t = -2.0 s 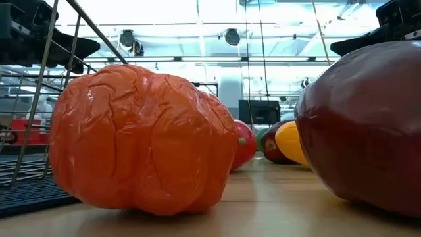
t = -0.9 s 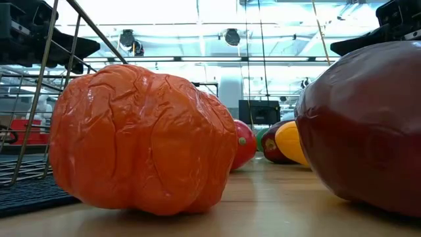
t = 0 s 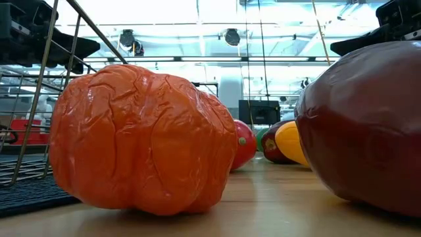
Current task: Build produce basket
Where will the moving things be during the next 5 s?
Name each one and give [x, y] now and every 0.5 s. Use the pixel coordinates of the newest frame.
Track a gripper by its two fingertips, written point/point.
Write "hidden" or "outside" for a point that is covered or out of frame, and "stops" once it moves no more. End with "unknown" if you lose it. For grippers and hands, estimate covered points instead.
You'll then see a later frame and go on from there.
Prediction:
robot's left gripper: [100, 46]/[98, 44] [100, 46]/[98, 44] [100, 46]/[98, 44] [100, 46]/[98, 44] [100, 46]/[98, 44] [100, 46]/[98, 44] outside outside [124, 3]/[124, 3] outside [128, 10]/[127, 9]
robot's right gripper: [331, 51]/[331, 51] [331, 51]/[331, 51] [331, 51]/[331, 51] [331, 51]/[331, 51] [331, 51]/[331, 51] [331, 51]/[331, 51] [331, 51]/[331, 51] [331, 51]/[331, 51] [330, 52]/[330, 52] outside [299, 5]/[299, 5]

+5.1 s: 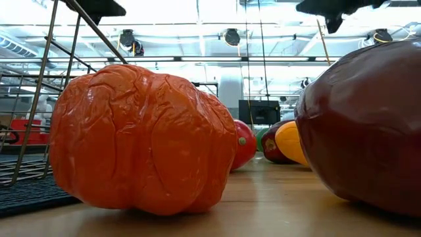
red apple: hidden hidden hidden hidden hidden hidden hidden hidden [90, 46] [36, 3] hidden
robot's left gripper: [128, 17]/[127, 16] [128, 67]/[128, 66] [129, 68]/[129, 68] [121, 84]/[122, 83] [107, 112]/[118, 115] [105, 125]/[115, 130] [106, 127]/[115, 133] [116, 108]/[122, 108] [85, 38]/[86, 23] outside outside

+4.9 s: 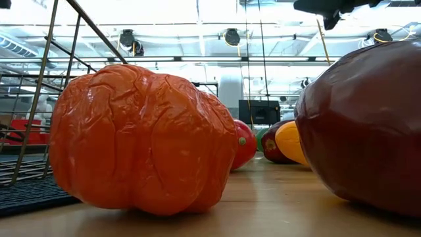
robot's left gripper: outside outside outside outside outside [121, 14]/[122, 10] [121, 18]/[120, 15] [123, 20]/[123, 19] [143, 10]/outside [152, 5]/outside [153, 4]/outside
robot's right gripper: [293, 6]/[293, 6] [293, 6]/[293, 6] [293, 6]/[293, 6] [292, 7]/[292, 9] [286, 17]/[285, 25] [281, 46]/[277, 56] [284, 96]/[275, 105] [283, 99]/[275, 108] [290, 97]/[278, 106] [307, 110]/[288, 115] [308, 123]/[290, 124]

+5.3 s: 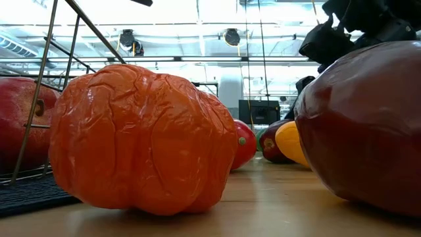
dark maroon oblong fruit: [281, 142] [280, 141] [280, 141] [280, 141] [281, 140] [283, 104] [283, 49] [276, 29] [272, 24] stops
robot's left gripper: [153, 4]/outside outside outside outside outside outside outside [206, 0]/outside [237, 3]/outside [250, 24]/[266, 4] [258, 26]/[275, 2]
robot's right gripper: [310, 122]/[290, 124] [305, 113]/[289, 119] [289, 99]/[277, 104] [285, 129]/[278, 138] [288, 144]/[281, 149] [289, 108]/[281, 119] [295, 36]/[280, 56] [279, 28]/[265, 27] [273, 37]/[263, 29] [274, 34]/[262, 28] [273, 33]/[262, 27]

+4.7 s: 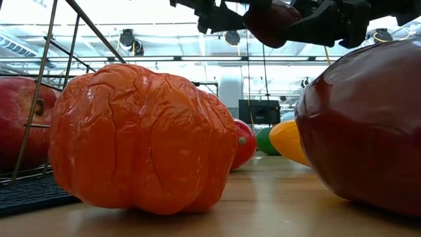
dark maroon oblong fruit: [272, 23] [272, 22] [270, 21] [256, 12] [236, 0] hidden hidden hidden hidden hidden hidden
robot's left gripper: [253, 24]/[270, 2] [257, 25]/[275, 1] [259, 23]/[271, 8] [249, 9]/outside outside outside outside outside outside outside outside
robot's right gripper: [274, 34]/[262, 27] [273, 33]/[262, 27] [272, 33]/[263, 28] [277, 20]/[266, 26] [279, 27]/[268, 36] [279, 27]/[268, 36] [279, 27]/[268, 36] [279, 28]/[268, 35] [271, 9]/[265, 19] [271, 10]/[265, 18] [272, 16]/[266, 22]

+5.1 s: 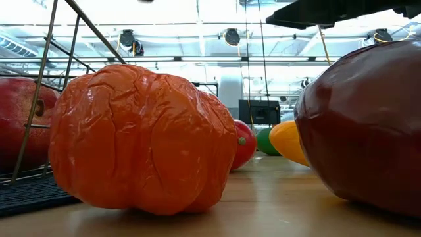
red apple: [14, 124] [14, 124] [14, 124] [14, 124] [9, 121] [24, 124] [41, 127] stops
dark maroon oblong fruit: hidden [105, 11] [78, 28] [79, 35] hidden hidden [0, 130] stops
robot's left gripper: outside [112, 15]/outside [92, 32]/[74, 9] [94, 40]/[76, 21] [111, 26]/outside outside outside outside outside stops
robot's right gripper: [272, 16]/[266, 22] [270, 17]/[265, 24] [269, 15]/[265, 24] [269, 15]/[265, 24] [269, 15]/[265, 24] [269, 12]/[265, 27] [285, 10]/[274, 47] outside/[324, 41] outside/[317, 23] outside/[305, 66] outside/[307, 80]

